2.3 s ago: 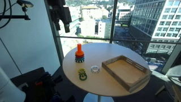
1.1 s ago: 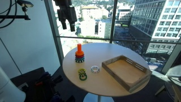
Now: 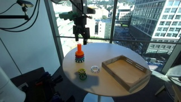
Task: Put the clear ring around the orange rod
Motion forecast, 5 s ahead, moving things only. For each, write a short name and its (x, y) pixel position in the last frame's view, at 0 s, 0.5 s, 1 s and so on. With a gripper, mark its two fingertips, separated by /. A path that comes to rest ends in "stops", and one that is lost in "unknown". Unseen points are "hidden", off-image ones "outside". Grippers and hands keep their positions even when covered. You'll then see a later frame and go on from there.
gripper: (84, 45)/(77, 42) (86, 50)/(79, 46) (86, 50)/(79, 46) (86, 51)/(80, 47) (90, 53)/(85, 49) (94, 58)/(88, 54) (98, 63)/(92, 59) (100, 65)/(93, 61) (99, 66)/(93, 61) (97, 70)/(92, 65) (97, 71)/(92, 65)

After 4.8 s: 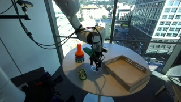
clear ring: (95, 69) (95, 69) (95, 69) (95, 68) (95, 68) (94, 64) (93, 59) (91, 52) (88, 46) (85, 43) (82, 43)
gripper: (96, 71)/(92, 65) (98, 71)/(93, 66) (98, 72)/(94, 67) (98, 72)/(93, 67) (98, 72)/(94, 66) (98, 69)/(93, 63) (97, 62)/(93, 57) (95, 54)/(90, 51) (92, 48)/(86, 45) (88, 45)/(82, 42) (86, 44)/(79, 42)

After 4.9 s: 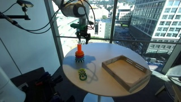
clear ring: (82, 43) (81, 43) (80, 44) (79, 44) (79, 44) (80, 43) (80, 45) (80, 47) (80, 51) stops
gripper: (86, 44)/(80, 42) (84, 45)/(78, 43) (83, 46)/(77, 44) (83, 46)/(77, 44) (83, 45)/(77, 43) (84, 45)/(77, 43) (84, 46)/(77, 44) (83, 48)/(77, 46) (83, 49)/(77, 47) (83, 49)/(77, 47) (84, 46)/(78, 44)

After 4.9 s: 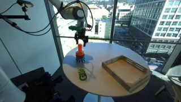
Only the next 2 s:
gripper: (84, 47)/(78, 45) (84, 43)/(78, 41) (86, 41)/(80, 39) (85, 38)/(79, 36) (85, 38)/(78, 36)

